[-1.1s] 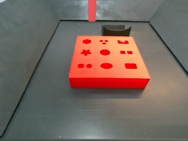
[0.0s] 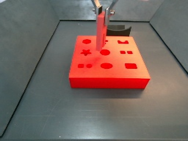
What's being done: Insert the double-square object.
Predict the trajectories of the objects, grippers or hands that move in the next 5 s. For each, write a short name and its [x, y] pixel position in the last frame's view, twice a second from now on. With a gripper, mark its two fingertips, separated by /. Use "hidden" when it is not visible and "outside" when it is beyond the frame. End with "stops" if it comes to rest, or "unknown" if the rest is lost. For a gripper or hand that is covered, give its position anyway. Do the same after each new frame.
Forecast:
red double-square peg: [101, 30] [108, 33] [113, 35] [118, 35] [122, 35] [128, 35] [132, 37] [131, 38] [128, 38] [129, 37] [130, 36]
gripper: [109, 24]/[96, 22] [114, 26]/[104, 23] [119, 30]/[111, 26] [121, 30]/[117, 25] [125, 31]/[123, 26] [128, 32]/[127, 26] [136, 34]/[135, 29] [134, 35]/[133, 29] [130, 35]/[129, 29] [129, 35]/[128, 29] [130, 34]/[129, 28]

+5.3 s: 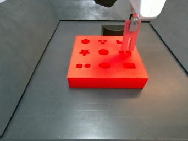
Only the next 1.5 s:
red double-square peg: [131, 35] [130, 36] [128, 38] [127, 39]
gripper: [133, 32]/[131, 26] [132, 33]/[129, 27] [132, 35]/[130, 29] [129, 36]/[128, 30]

